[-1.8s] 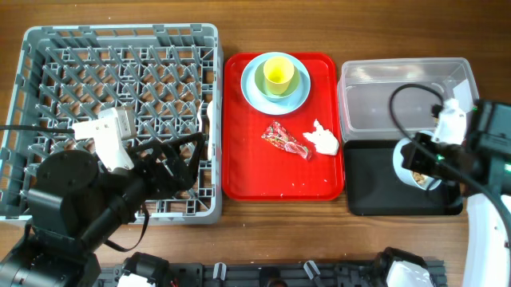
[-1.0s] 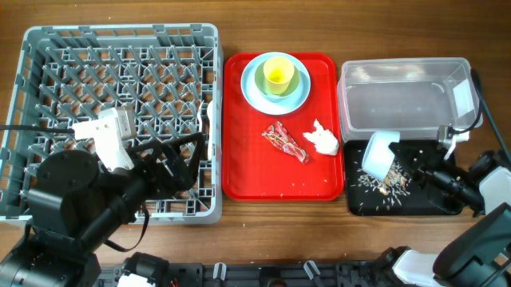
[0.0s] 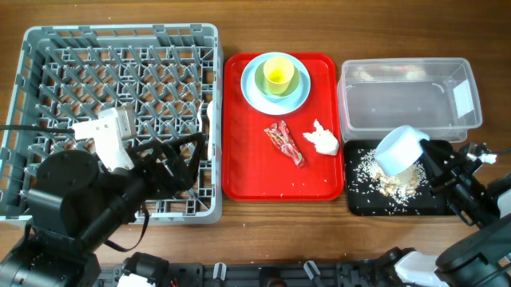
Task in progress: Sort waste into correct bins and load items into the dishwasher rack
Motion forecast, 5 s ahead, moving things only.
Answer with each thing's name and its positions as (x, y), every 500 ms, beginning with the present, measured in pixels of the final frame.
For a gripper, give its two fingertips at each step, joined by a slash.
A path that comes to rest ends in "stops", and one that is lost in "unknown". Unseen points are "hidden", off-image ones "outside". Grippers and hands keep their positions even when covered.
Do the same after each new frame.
light blue bowl: (401, 150) (403, 148) (350, 115) (274, 159) (260, 172) stops
red candy wrapper: (284, 143) (284, 143) (284, 143) hidden (284, 143) (284, 143) (284, 143) (291, 138) (363, 99) (421, 72) (396, 98)
robot's right gripper: (421, 141)/(421, 141) (422, 141)/(421, 141) (339, 111)/(340, 111) (247, 171)/(247, 171) (243, 167)/(259, 160) (286, 148)/(296, 146) (293, 150)/(304, 148) (298, 156)/(304, 154) (316, 114)/(316, 114) (388, 97)/(411, 112) (335, 113)/(360, 115)

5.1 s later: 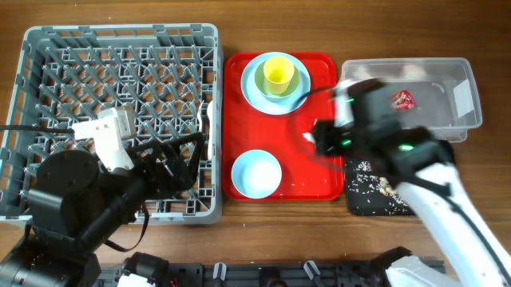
crumpled white napkin: (322, 140) hidden hidden hidden hidden (347, 108) (382, 97) (377, 97) stops
robot's left gripper: (161, 142)/(201, 135) (161, 142)/(201, 135) (161, 142)/(201, 135) (161, 142)/(201, 135) (161, 142)/(201, 135) (161, 142)/(201, 135) (161, 142)/(201, 135) (161, 142)/(201, 135) (161, 142)/(201, 135) (161, 142)/(201, 135) (177, 173)/(215, 162)
robot's right gripper: (313, 133)/(339, 130) (302, 150)/(323, 133) (316, 153)/(336, 132) (313, 152)/(328, 137) (315, 153)/(316, 153) (354, 73)/(355, 73) (369, 84)/(399, 88) (387, 105)/(422, 107) (437, 176)/(499, 180) (416, 197)/(447, 219) (441, 191)/(407, 234)

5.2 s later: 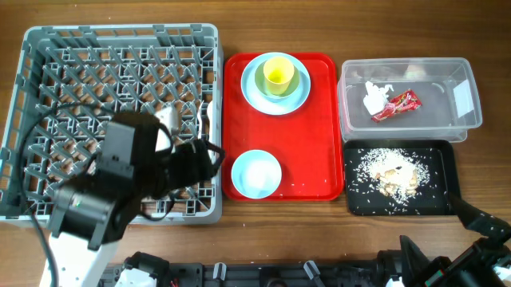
light blue bowl: (256, 174) (256, 174) (256, 174) (252, 164) (232, 113) (212, 62) (196, 26) (196, 50) (197, 54) stops
robot's left gripper: (194, 163)/(222, 154) (273, 160)/(284, 160) (280, 177)/(292, 179) (275, 180)/(285, 183) (275, 184)/(275, 184) (258, 50)/(258, 50) (193, 26)/(193, 26) (178, 34)/(178, 34) (165, 45)/(154, 21) (153, 39)/(173, 14) (231, 34)/(231, 34)

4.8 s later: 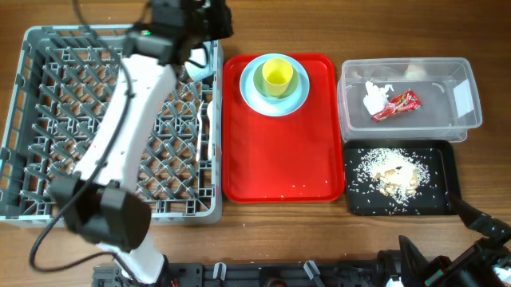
light blue bowl: (199, 56) (188, 60) stops
yellow cup: (277, 76) (277, 76) (277, 76) (277, 76) (277, 76) (277, 77) hidden (210, 81) (189, 102) (183, 93) (184, 94)
robot's left gripper: (224, 15)/(228, 15) (200, 51)/(200, 51) (168, 20)/(172, 18) (280, 53)/(301, 56) (287, 76)/(292, 78) (285, 82)/(288, 83) (266, 34)/(266, 34) (196, 64)/(196, 64) (170, 96)/(170, 96) (168, 85)/(168, 85) (170, 87)/(170, 87)

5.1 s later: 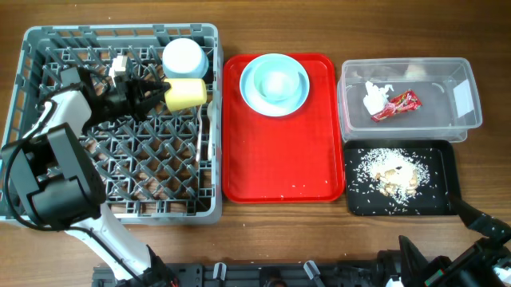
yellow cup: (185, 94) (179, 97) (173, 99) (174, 102) (175, 104) (175, 104) (170, 104) stops
robot's left gripper: (170, 86)/(170, 86) (163, 90)/(163, 90) (151, 110)/(152, 82) (140, 103)/(167, 83) (199, 89)/(199, 89) (185, 87)/(185, 87) (158, 95)/(158, 95) (193, 84)/(209, 81) (264, 65)/(280, 66) (282, 90)/(287, 90) (296, 90)/(304, 93)

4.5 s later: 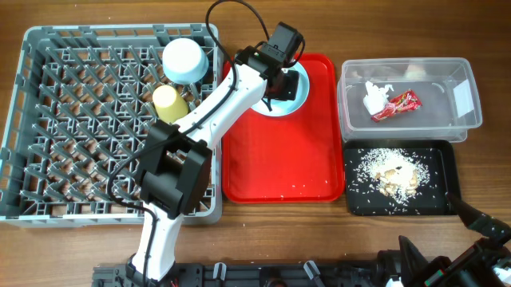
pale green bowl: (276, 81) hidden hidden hidden hidden (179, 142) (168, 153) (160, 159) stops
light blue plate: (275, 85) (275, 85) (275, 85) (273, 90) (271, 95) (270, 98) (270, 98) (270, 98) (270, 98) (270, 98) (278, 114)
robot's left gripper: (282, 90)/(287, 90) (296, 90)/(304, 93) (292, 94)/(297, 95) (286, 100)/(286, 100) (197, 122)/(197, 122) (157, 128)/(157, 128) (161, 136)/(161, 136) (135, 155)/(133, 132) (119, 135)/(136, 115) (248, 106)/(285, 105) (282, 129)/(307, 132)

